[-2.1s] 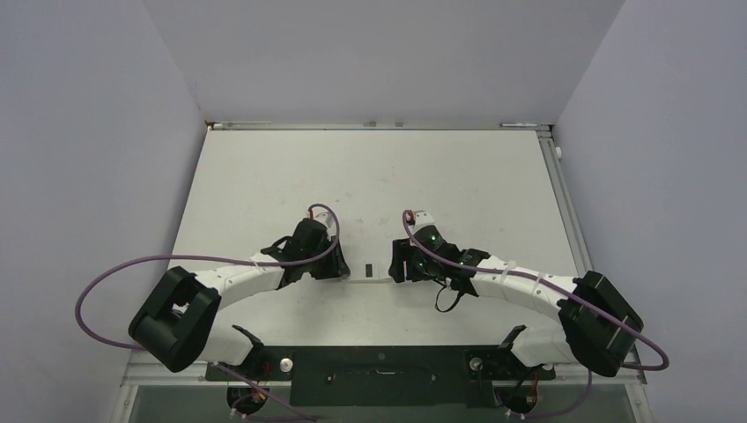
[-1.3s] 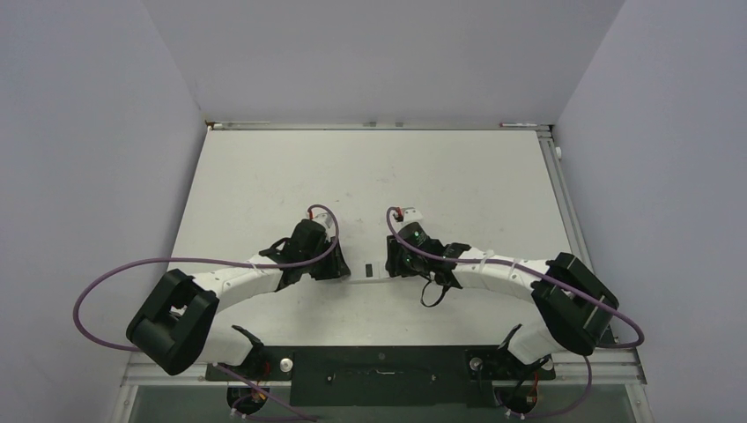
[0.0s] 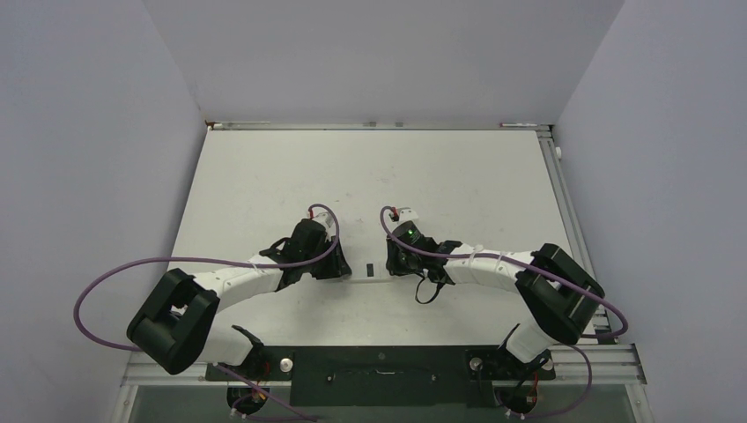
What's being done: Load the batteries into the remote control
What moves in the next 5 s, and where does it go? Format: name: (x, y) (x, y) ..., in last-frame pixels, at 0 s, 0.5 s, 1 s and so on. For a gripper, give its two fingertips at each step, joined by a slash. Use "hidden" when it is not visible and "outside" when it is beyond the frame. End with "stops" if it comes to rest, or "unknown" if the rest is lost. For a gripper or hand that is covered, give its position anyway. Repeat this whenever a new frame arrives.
robot's left gripper: (342, 271)/(350, 270) (342, 272)/(351, 271) (342, 272)/(352, 271) (338, 268)/(351, 267) (328, 256)/(344, 254) (314, 252)/(332, 248) (314, 257)/(331, 253) (313, 260)/(331, 257) (313, 265)/(330, 262) (323, 271)/(341, 267) (339, 267)/(352, 262)
robot's right gripper: (387, 266)/(392, 265) (385, 265)/(390, 264) (385, 265)/(391, 264) (387, 268)/(406, 262) (376, 266)/(399, 245) (373, 282)/(388, 256) (372, 283)/(382, 256) (371, 288)/(379, 265) (369, 289)/(379, 271) (376, 286)/(389, 272) (371, 276)/(384, 267)

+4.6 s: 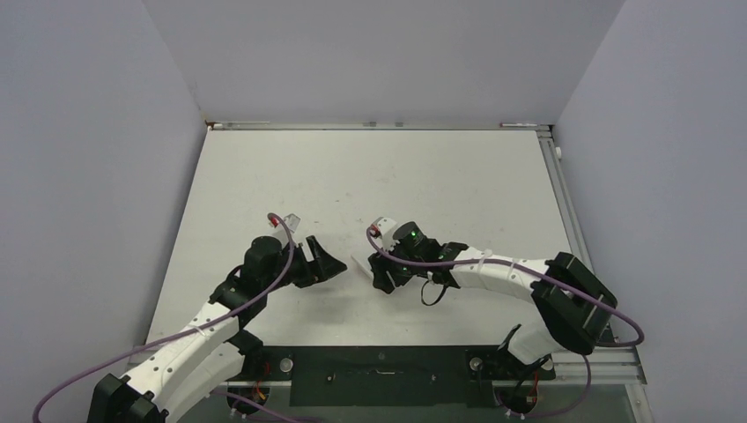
white remote control with red keypad: (369, 268) (365, 258) (360, 255) (355, 255) (354, 255) (354, 257) (359, 260) (366, 269) (370, 273) stops
robot's left gripper: (327, 270)/(345, 265) (343, 263)/(354, 258) (350, 253)/(358, 251) (355, 251)/(358, 250) (356, 252)/(357, 252) (356, 254)/(357, 254) (356, 257)/(361, 255) (363, 263)/(376, 260) (363, 269)/(379, 265) stops
robot's right gripper: (375, 284)/(389, 271) (369, 276)/(380, 267) (359, 272)/(364, 265) (358, 270)/(360, 265) (358, 270)/(359, 266) (362, 272)/(365, 265) (375, 266)/(390, 257) (393, 261)/(417, 252) (402, 264)/(428, 256) stops

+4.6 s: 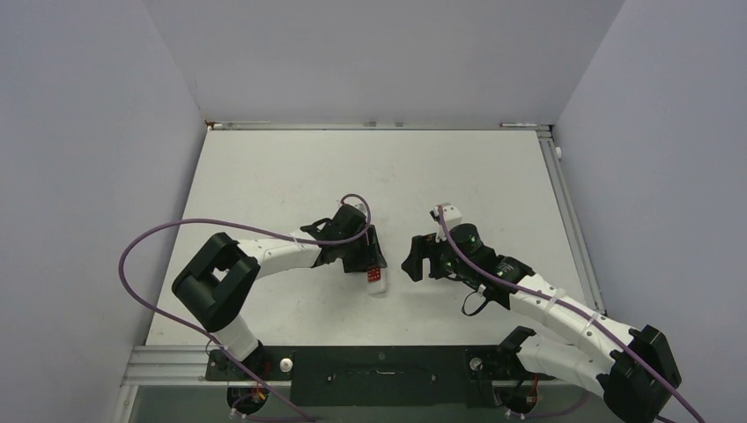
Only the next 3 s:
robot's left gripper: (368, 269)/(384, 265) (369, 270)/(385, 266) (367, 271)/(386, 266) (367, 261)/(388, 258) (345, 247)/(374, 244) (310, 235)/(341, 237) (294, 230)/(327, 236)
robot's right gripper: (403, 265)/(429, 257) (403, 266)/(429, 258) (404, 266)/(430, 258) (407, 258)/(434, 251) (419, 239)/(450, 233) (435, 226)/(468, 222) (441, 222)/(474, 220)

